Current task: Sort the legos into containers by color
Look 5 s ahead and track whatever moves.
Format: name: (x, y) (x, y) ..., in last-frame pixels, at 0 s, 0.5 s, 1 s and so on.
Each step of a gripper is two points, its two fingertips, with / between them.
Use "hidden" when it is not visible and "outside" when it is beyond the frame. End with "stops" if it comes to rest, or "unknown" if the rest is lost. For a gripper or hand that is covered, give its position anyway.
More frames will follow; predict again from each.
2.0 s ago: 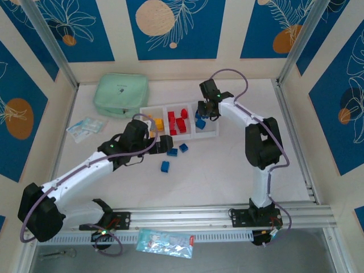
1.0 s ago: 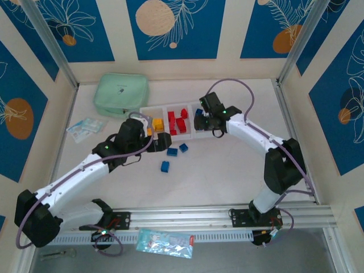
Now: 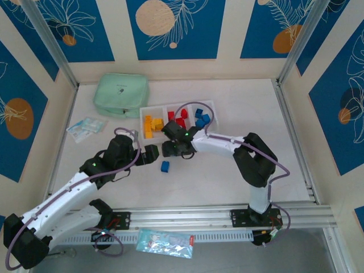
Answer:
blue lego brick: hidden (172, 152) hidden hidden hidden (201, 119) hidden hidden (204, 119) stops
robot's left gripper: (138, 153)/(155, 150) (134, 154)/(152, 150) (133, 154)/(151, 150) (137, 154)/(155, 150) (152, 150)/(169, 147) (160, 144)/(177, 141) (160, 143)/(177, 140) (151, 147)/(169, 144) (143, 152)/(161, 147) stops
robot's right gripper: (168, 152)/(182, 150) (166, 150)/(179, 149) (168, 151)/(177, 150) (172, 143)/(182, 142) (200, 123)/(209, 123) (200, 117)/(212, 117) (200, 120)/(214, 120) (187, 146)/(202, 142) (180, 154)/(194, 150) (179, 148)/(189, 145) (182, 147)/(187, 145)

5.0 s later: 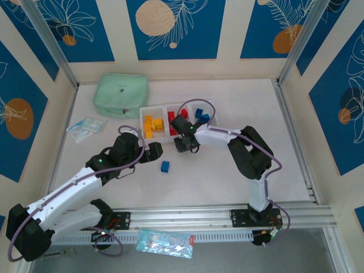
robot's left gripper: (141, 152)/(159, 148) (148, 150)/(166, 147) (157, 144)/(175, 140) (158, 143)/(176, 140) (149, 148)/(167, 145) (131, 162)/(150, 159) (125, 168)/(144, 163) (127, 168)/(146, 163) (131, 166)/(150, 161) (148, 153)/(166, 150) (153, 147)/(171, 143)
robot's right gripper: (182, 147)/(187, 145) (192, 135)/(197, 134) (201, 117)/(207, 117) (200, 113)/(210, 113) (187, 142)/(199, 139) (166, 163)/(182, 160) (161, 167)/(176, 163) (169, 168)/(176, 165) (176, 154)/(181, 152) (201, 121)/(207, 122) (199, 111)/(206, 111)

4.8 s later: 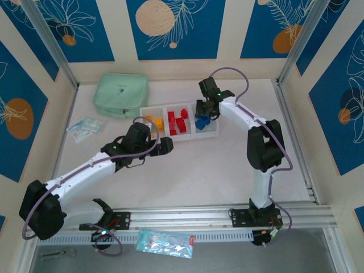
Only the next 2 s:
robot's left gripper: (152, 147)/(170, 144) (153, 145)/(171, 142) (106, 132)/(126, 126) (93, 142)/(114, 138) (106, 132)/(126, 132)
robot's right gripper: (201, 111)/(207, 112) (197, 110)/(209, 110) (236, 114)/(256, 119) (243, 130)/(261, 135) (231, 129)/(249, 128)

